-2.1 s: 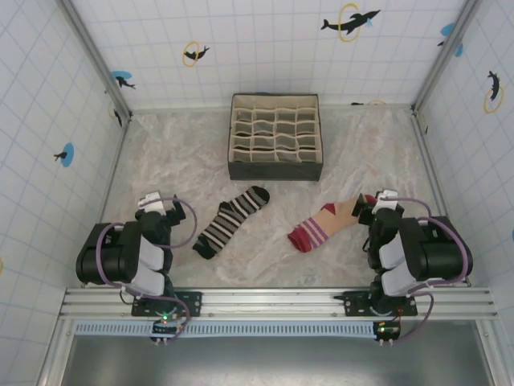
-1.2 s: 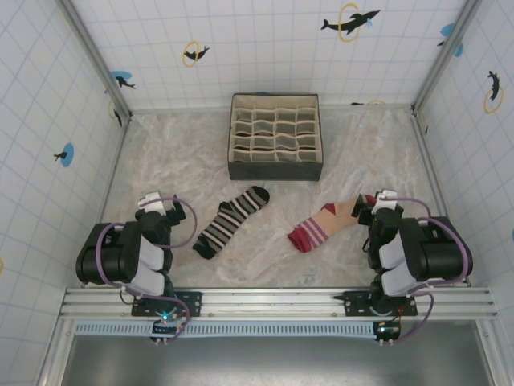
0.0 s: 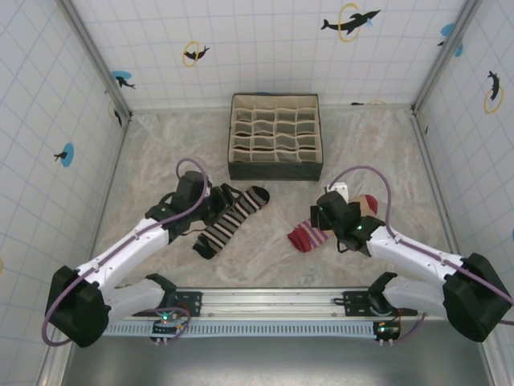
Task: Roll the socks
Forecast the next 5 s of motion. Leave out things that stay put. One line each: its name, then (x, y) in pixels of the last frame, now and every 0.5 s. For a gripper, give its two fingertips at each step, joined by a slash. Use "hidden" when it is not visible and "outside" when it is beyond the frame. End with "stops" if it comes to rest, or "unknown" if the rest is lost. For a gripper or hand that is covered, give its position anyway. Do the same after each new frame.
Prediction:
tan and red sock: (332, 220) (332, 220) (332, 220) (332, 220) (329, 219) (313, 211) (310, 210) stops
robot's left gripper: (226, 207)/(240, 194) (258, 228)/(271, 214) (277, 239)/(287, 230) (286, 237)/(292, 231) (289, 235)/(290, 235) (282, 234)/(282, 234) (278, 233)/(278, 233) (277, 234)/(277, 234) (279, 233)/(279, 233) (280, 232)/(280, 232) (267, 231)/(284, 220)
robot's right gripper: (315, 208)/(345, 206) (310, 219)/(340, 214) (316, 220)/(345, 218) (322, 226)/(348, 227) (321, 225)/(345, 229) (302, 214)/(324, 215) (292, 224)/(315, 217) (292, 247)/(310, 236) (286, 246)/(303, 233) (291, 241)/(297, 236) (293, 235)/(294, 234)

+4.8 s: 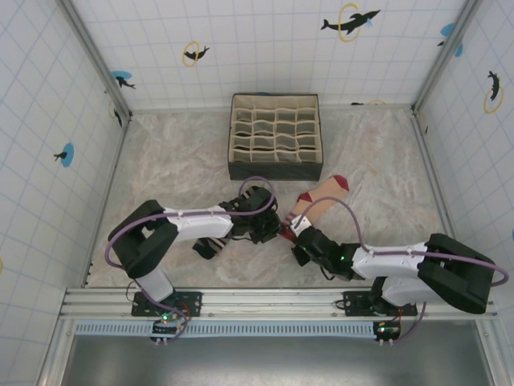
robot's left gripper: (276, 234)/(284, 229) (261, 220)/(277, 211) (260, 226)/(271, 222) (267, 226)/(275, 222) (272, 217)/(280, 214) (277, 214)/(277, 214) (274, 213)/(274, 213) (273, 219)/(273, 219) (272, 219)/(273, 219) (271, 219)/(271, 219) (260, 218)/(276, 210)
robot's right gripper: (293, 238)/(294, 237) (289, 232)/(289, 232) (283, 226)/(284, 226) (283, 223)/(283, 223) (283, 224)/(284, 224) (284, 224)/(285, 224) (277, 211)/(295, 212) (280, 228)/(295, 215) (278, 240)/(287, 226) (279, 232)/(283, 226) (281, 230)/(282, 229)

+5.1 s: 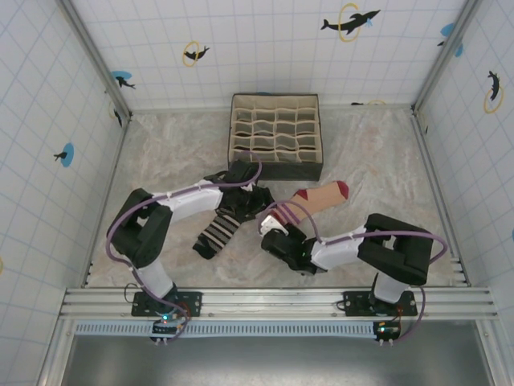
robot's left gripper: (256, 217)/(276, 206) (252, 213)/(269, 202) (257, 214)/(270, 206) (265, 222)/(275, 216) (272, 218)/(279, 214) (276, 214)/(277, 214) (270, 211)/(271, 211) (269, 215)/(269, 215) (268, 215)/(269, 215) (257, 219)/(269, 213) (252, 206)/(269, 195)
robot's right gripper: (280, 230)/(281, 229) (277, 228)/(278, 227) (282, 229)/(283, 229) (282, 228)/(283, 228) (283, 227)/(283, 228) (281, 222)/(285, 227) (274, 216)/(292, 213) (272, 233)/(285, 219) (269, 232)/(277, 220) (274, 228)/(275, 227) (279, 225)/(280, 224)

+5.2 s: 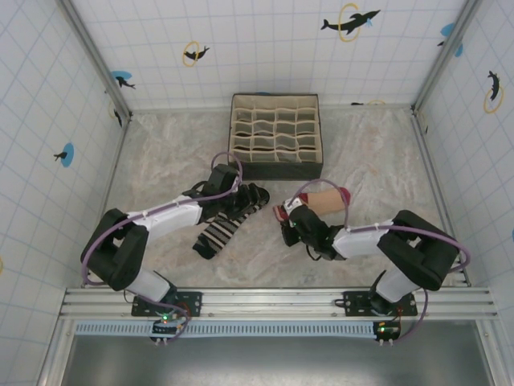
tan and red sock: (312, 206) (315, 208) (317, 211) (319, 214) (322, 216) (305, 209) (298, 207) (297, 206) (296, 203) (300, 200) (300, 201)
robot's left gripper: (249, 208)/(266, 197) (258, 213)/(271, 204) (272, 221)/(284, 216) (281, 219)/(290, 215) (288, 215)/(289, 215) (265, 210)/(266, 209) (261, 213)/(262, 212) (261, 213)/(262, 213) (250, 214)/(264, 205) (248, 206)/(264, 194) (249, 209)/(264, 198)
robot's right gripper: (283, 223)/(284, 223) (289, 225)/(290, 225) (290, 226)/(291, 226) (292, 227)/(292, 228) (291, 225)/(293, 226) (274, 218)/(288, 214) (267, 236)/(278, 223) (265, 228)/(272, 219) (271, 223)/(273, 221) (276, 218)/(278, 217) (280, 218)/(282, 217)

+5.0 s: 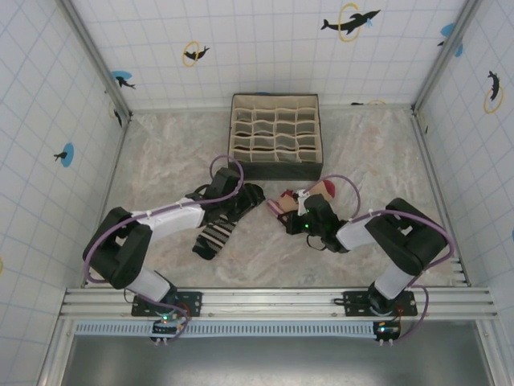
tan and red sock: (300, 201) (303, 201) (304, 201) (301, 202) (297, 203) (293, 206) (292, 207) (297, 204) (297, 203) (297, 205) (300, 210)
robot's left gripper: (249, 209)/(264, 198) (260, 215)/(275, 208) (270, 210)/(279, 205) (278, 206)/(279, 205) (270, 203)/(272, 202) (261, 212)/(263, 211) (261, 214)/(263, 213) (253, 215)/(266, 208) (253, 206)/(269, 198) (252, 207)/(266, 200) (260, 210)/(272, 204)
robot's right gripper: (280, 218)/(282, 217) (282, 216)/(283, 217) (284, 217)/(285, 218) (285, 216)/(287, 218) (279, 216)/(294, 215) (269, 230)/(284, 217) (266, 227)/(273, 219) (276, 223)/(278, 221) (275, 218)/(278, 217) (275, 219)/(277, 219) (278, 224)/(280, 225)

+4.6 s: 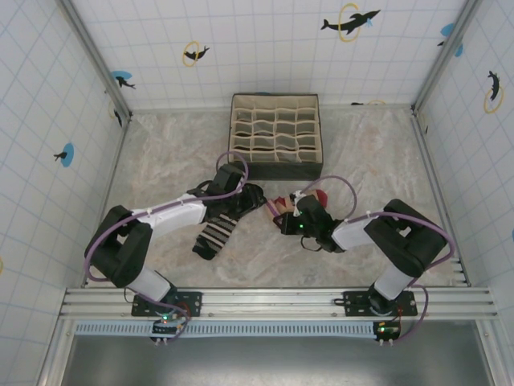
tan and red sock: (297, 206) (301, 211) (304, 215) (307, 215) (302, 212) (292, 207) (287, 204) (288, 204) (289, 204) (291, 206) (294, 208)
robot's left gripper: (253, 208)/(265, 201) (262, 213)/(274, 207) (267, 217)/(279, 212) (278, 216)/(281, 214) (270, 202)/(273, 200) (258, 203)/(260, 201) (259, 211)/(262, 209) (259, 211)/(262, 209) (249, 210)/(267, 199) (248, 206)/(266, 194) (248, 206)/(265, 194)
robot's right gripper: (276, 221)/(278, 221) (280, 225)/(282, 226) (283, 226)/(285, 227) (284, 226)/(286, 228) (280, 214)/(291, 218) (269, 226)/(288, 214) (265, 229)/(279, 212) (269, 219)/(271, 216) (275, 219)/(277, 218) (280, 220)/(282, 219) (286, 222)/(288, 222)

